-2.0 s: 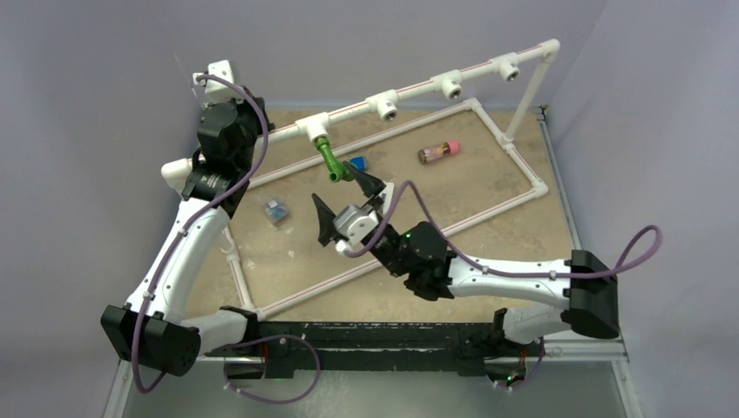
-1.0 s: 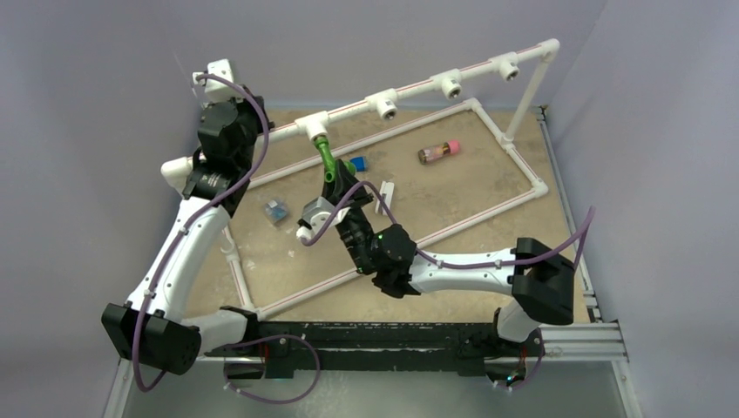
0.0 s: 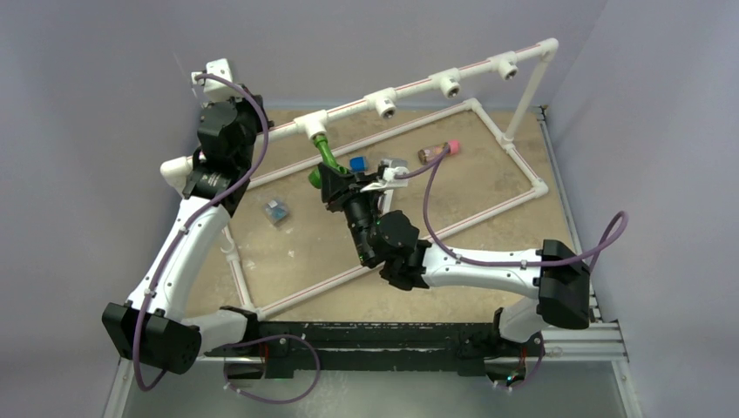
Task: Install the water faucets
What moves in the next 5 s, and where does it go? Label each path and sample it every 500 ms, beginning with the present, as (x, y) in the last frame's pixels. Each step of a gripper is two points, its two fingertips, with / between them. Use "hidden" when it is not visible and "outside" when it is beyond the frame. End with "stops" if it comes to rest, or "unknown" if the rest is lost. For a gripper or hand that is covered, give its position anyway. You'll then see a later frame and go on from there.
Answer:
robot's right gripper: (323, 161)/(330, 162) (322, 159)/(325, 163) (327, 157)/(332, 168) (344, 164)/(357, 171) (343, 169)/(371, 149) (330, 194)/(342, 158) (328, 194)/(321, 172) (325, 185)/(315, 166) (324, 164)/(321, 157) (323, 163)/(324, 156) (318, 163)/(330, 156)

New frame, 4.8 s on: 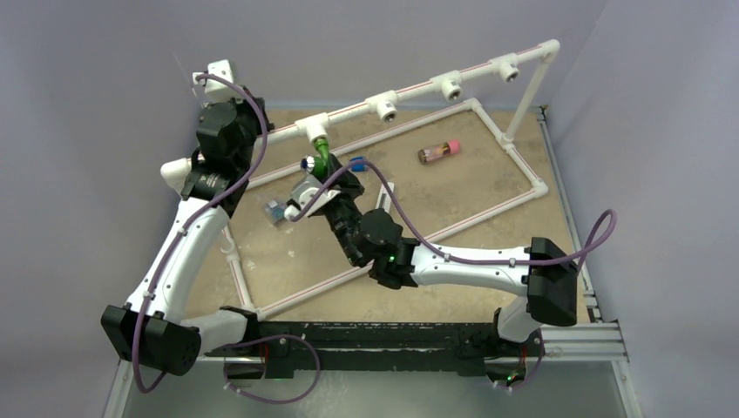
green water faucet: (322, 162) (329, 161) stops
robot's right gripper: (318, 163)/(328, 155) (320, 160)/(330, 158) (321, 158)/(325, 162) (315, 170)/(324, 180) (332, 186)/(349, 186) (340, 186)/(369, 157) (330, 193)/(346, 159) (318, 190)/(320, 169) (323, 173)/(326, 157) (328, 157)/(329, 153) (321, 157)/(328, 152)

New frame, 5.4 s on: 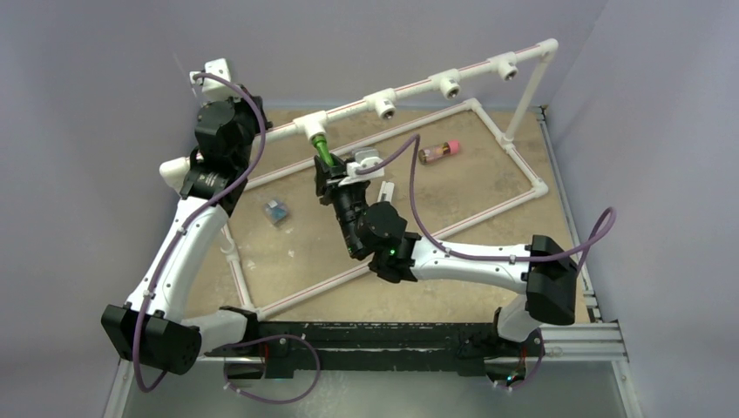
robot's right gripper: (316, 156)/(325, 155) (315, 156)/(319, 159) (308, 155)/(311, 164) (322, 172)/(328, 184) (339, 179)/(359, 173) (338, 183)/(363, 148) (322, 204)/(329, 176) (317, 185)/(321, 166) (317, 161)/(320, 154) (315, 158)/(323, 151) (314, 156)/(326, 153)

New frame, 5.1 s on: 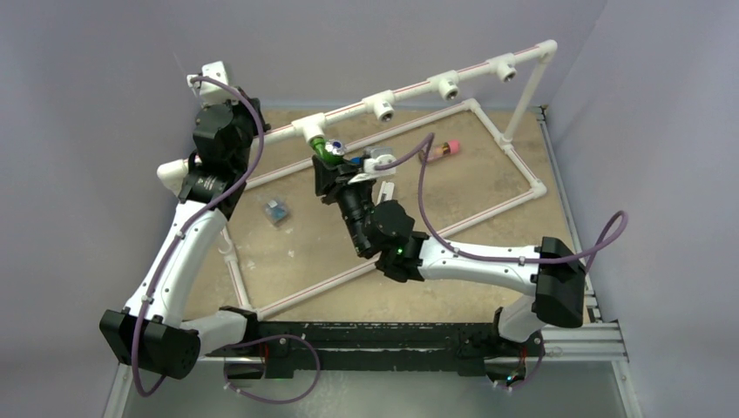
robot's right gripper: (315, 155)/(327, 153) (315, 155)/(319, 159) (310, 172)/(318, 184) (326, 184)/(344, 185) (329, 187)/(354, 156) (328, 211)/(335, 180) (326, 190)/(328, 170) (327, 164)/(330, 149) (328, 157)/(330, 151) (315, 163)/(325, 157) (305, 161)/(313, 161)

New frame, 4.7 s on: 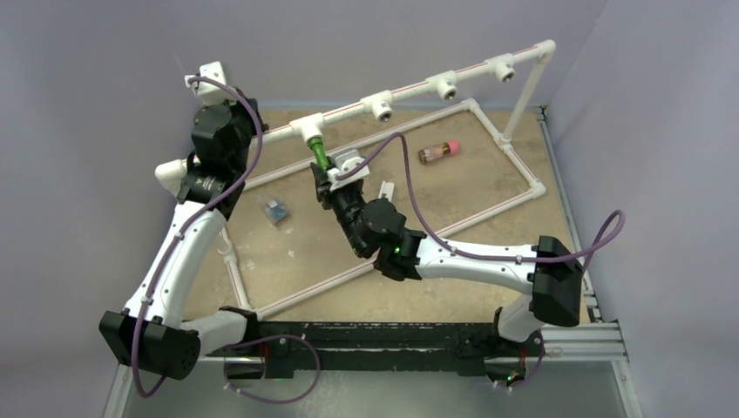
robot's right gripper: (310, 163)/(321, 159) (304, 159)/(309, 162) (302, 157)/(307, 165) (318, 170)/(325, 179) (339, 183)/(361, 176) (347, 181)/(372, 149) (348, 196)/(348, 172) (334, 185)/(325, 167) (324, 183)/(312, 165) (327, 177)/(315, 160) (323, 162)/(320, 157)

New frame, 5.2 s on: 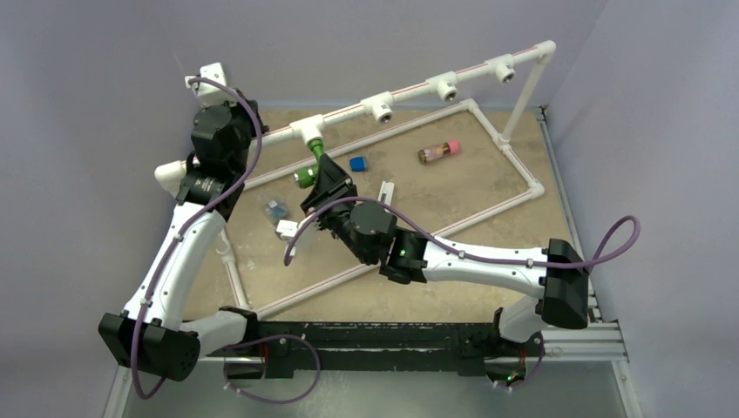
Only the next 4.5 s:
green water faucet: (316, 166) (316, 161) (325, 158) (330, 163) stops
robot's right gripper: (323, 162)/(322, 156) (314, 164)/(320, 157) (312, 164)/(320, 163) (304, 169)/(309, 175) (319, 184)/(328, 189) (322, 186)/(348, 165) (344, 188)/(361, 155) (330, 183)/(334, 160) (322, 176)/(323, 161) (325, 165)/(329, 157)

